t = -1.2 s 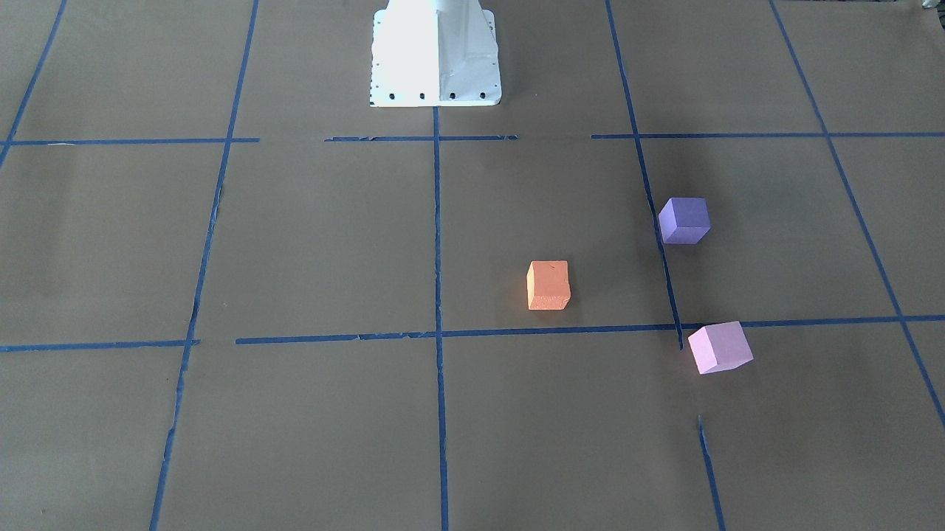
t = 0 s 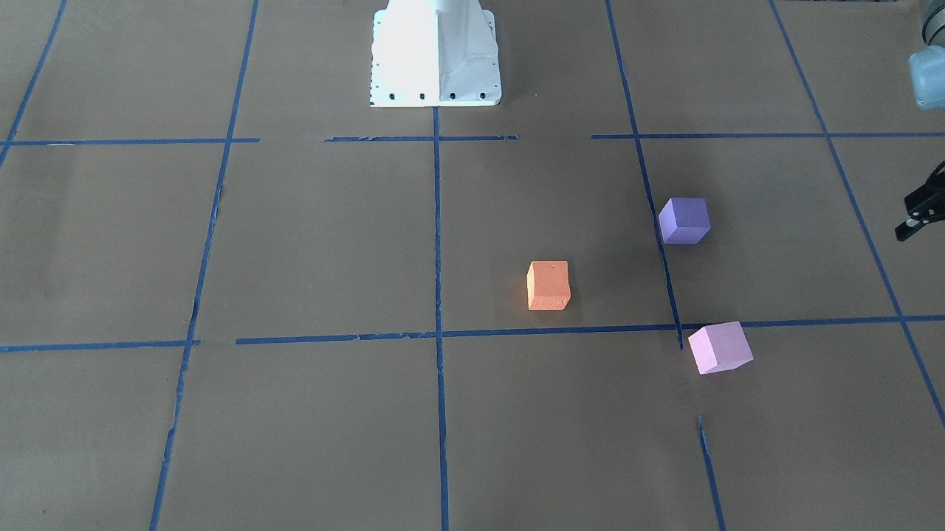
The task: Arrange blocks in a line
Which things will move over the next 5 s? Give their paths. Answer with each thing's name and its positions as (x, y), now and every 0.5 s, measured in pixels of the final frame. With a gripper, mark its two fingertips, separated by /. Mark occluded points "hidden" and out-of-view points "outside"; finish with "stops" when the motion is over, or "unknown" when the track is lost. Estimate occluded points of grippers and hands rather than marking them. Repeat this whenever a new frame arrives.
orange block: (548, 285) (548, 285) (548, 285) (548, 285) (574, 286) (601, 287) (628, 288) (675, 285) (695, 283) stops
robot's left gripper: outside/(900, 238) (768, 289)/(709, 275) (606, 280)/(551, 273) (584, 289)/(532, 287) (574, 284)/(524, 281) (566, 287)/(531, 285) (635, 288)/(604, 285) (704, 286)/(673, 283) (712, 286)/(679, 285) (744, 288)/(691, 287) (885, 278)/(817, 273)

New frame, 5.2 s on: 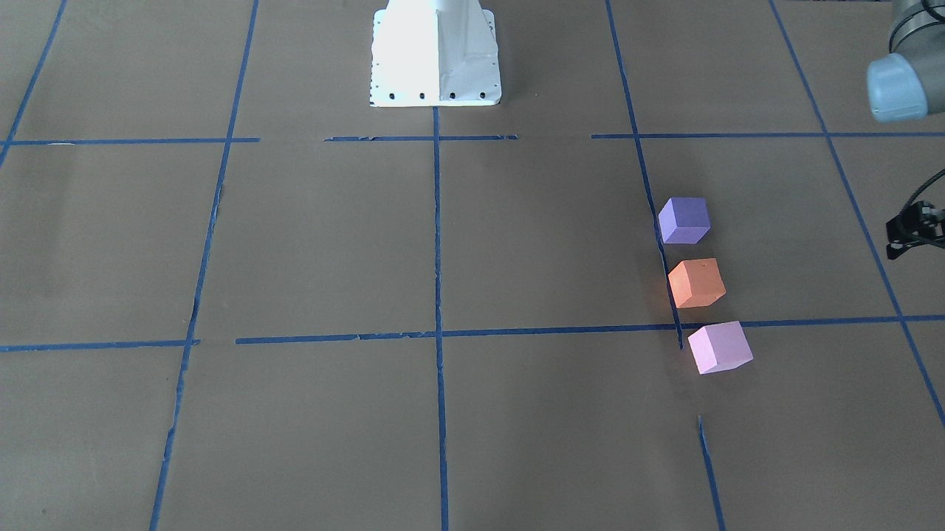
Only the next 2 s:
robot's left gripper: outside/(891, 256) outside outside outside outside

